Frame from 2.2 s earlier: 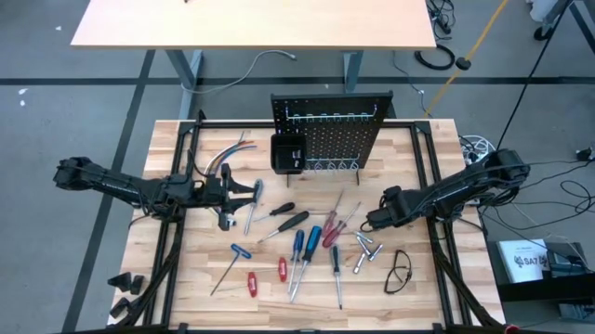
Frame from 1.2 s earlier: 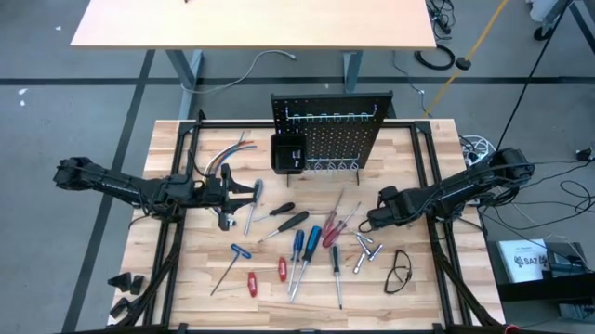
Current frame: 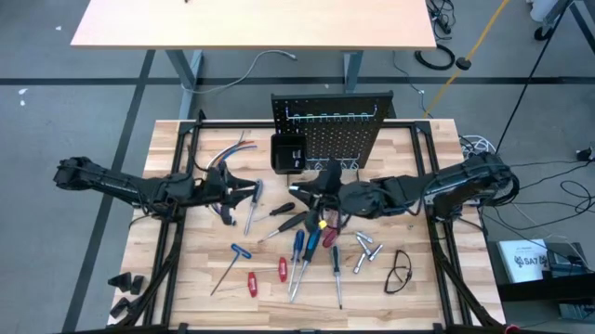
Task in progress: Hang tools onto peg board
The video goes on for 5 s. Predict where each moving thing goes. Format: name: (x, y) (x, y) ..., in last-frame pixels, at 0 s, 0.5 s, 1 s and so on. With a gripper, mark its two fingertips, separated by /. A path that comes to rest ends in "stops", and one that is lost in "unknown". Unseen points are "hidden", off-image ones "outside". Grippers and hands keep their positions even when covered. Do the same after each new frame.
short silver socket: (294, 188) (292, 178) (289, 168) (287, 158) (284, 152) stops
short silver socket: hidden hidden hidden (410, 226) hidden hidden hidden hidden hidden (421, 270) hidden
robot's left gripper: (256, 183)/(257, 191) (251, 185)/(253, 192) (252, 186)/(253, 193) (252, 188)/(254, 195) (254, 204)/(254, 212) stops
robot's right gripper: (290, 188)/(292, 184) (289, 171)/(291, 168) (289, 156)/(296, 150) (298, 173)/(304, 164) (339, 230)/(342, 221) (383, 234)/(390, 227) (408, 231)/(416, 226) (408, 229)/(415, 223) (405, 233)/(412, 228) (395, 229)/(403, 224) (399, 293)/(405, 285)

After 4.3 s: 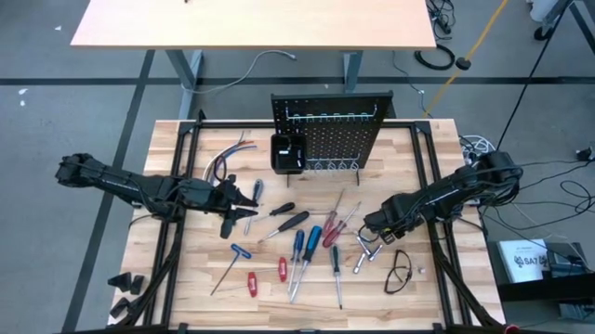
robot's right gripper: (402, 229)/(409, 224) (386, 258)/(393, 251) (419, 321)/(423, 312) (441, 331)/(439, 319) (448, 327)/(445, 316) (447, 332)/(446, 323) (448, 326)/(446, 314) (446, 328)/(444, 317) (448, 328)/(445, 317) (442, 327)/(442, 316) (437, 324)/(437, 320)

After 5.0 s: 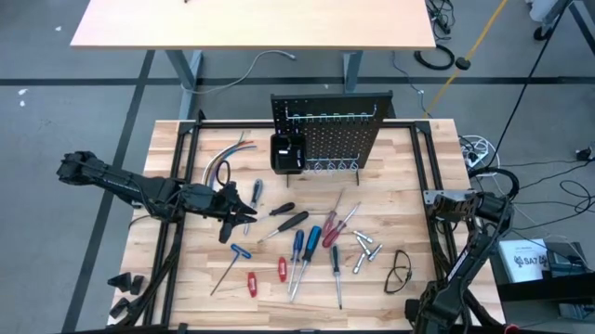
robot's left gripper: (257, 213)/(257, 220) (257, 213)/(256, 220) (257, 213)/(256, 221) (262, 207)/(261, 216) (272, 207)/(271, 216) (272, 205)/(272, 213) (271, 206)/(271, 215) (270, 209)/(269, 218) (270, 210)/(269, 218) (264, 210)/(263, 218) (255, 200)/(255, 208)
robot's right gripper: (437, 324)/(437, 320) (432, 309)/(431, 305) (431, 312)/(430, 309) (396, 290)/(396, 287) (317, 211)/(318, 208) (289, 159)/(291, 157) (290, 154)/(297, 146) (287, 173)/(293, 162) (303, 234)/(305, 221) (344, 274)/(346, 262) (375, 271)/(374, 259)

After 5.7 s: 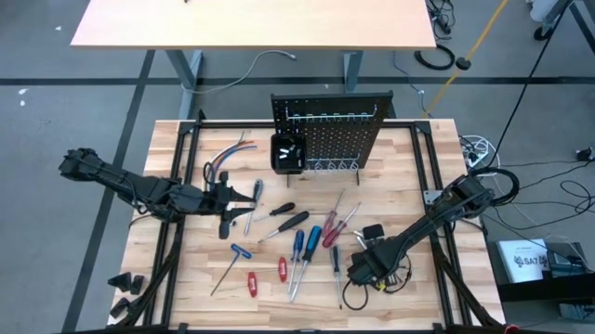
long silver socket: (363, 246) (354, 239) (345, 233) (344, 232) (342, 232) (342, 232) (342, 232) (342, 232) (342, 232) (342, 232) hidden
robot's right gripper: (379, 260)/(377, 252) (377, 258)/(377, 256) (356, 257)/(355, 255) (312, 221)/(313, 219) (285, 158)/(286, 156) (283, 145)/(286, 141) (283, 146)/(287, 140) (283, 149)/(290, 139) (288, 172)/(293, 160) (333, 230)/(337, 218) (362, 231)/(368, 222)

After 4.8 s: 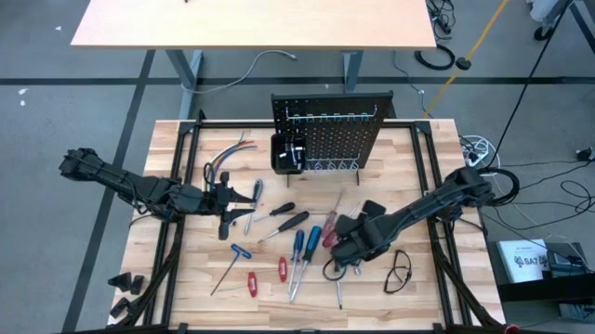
long silver socket: hidden hidden hidden hidden hidden (298, 168) (291, 158) (282, 161) (290, 157) stops
robot's left gripper: (255, 201)/(255, 210) (255, 201)/(255, 210) (255, 201)/(255, 210) (255, 201)/(255, 210) (255, 201)/(255, 210) (257, 201)/(257, 211) (244, 190)/(245, 199) (240, 188)/(241, 197) (240, 188)/(241, 197) (240, 197)/(239, 206) (238, 207)/(235, 216)
robot's right gripper: (355, 234)/(361, 224) (363, 231)/(368, 225) (368, 232)/(371, 227) (364, 229)/(365, 228) (322, 210)/(323, 209) (299, 166)/(300, 165) (293, 153)/(294, 152) (290, 152)/(295, 147) (285, 172)/(290, 164) (312, 249)/(315, 242) (341, 270)/(346, 265)

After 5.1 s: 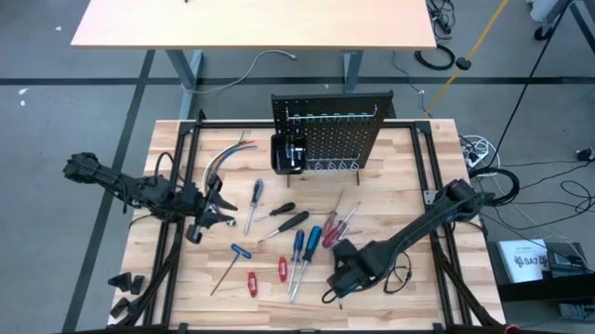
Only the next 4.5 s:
robot's left gripper: (238, 210)/(234, 219) (238, 214)/(234, 223) (239, 215)/(235, 224) (239, 215)/(235, 224) (239, 215)/(235, 224) (239, 216)/(236, 225) (239, 216)/(236, 225) (240, 218)/(237, 226) (241, 219)/(238, 227) (246, 220)/(243, 229)
robot's right gripper: (347, 273)/(353, 268) (348, 271)/(354, 267) (355, 267)/(360, 263) (351, 258)/(352, 257) (295, 212)/(297, 211) (281, 151)/(283, 149) (279, 149)/(283, 146) (286, 180)/(289, 176) (332, 239)/(334, 234) (350, 241)/(348, 236)

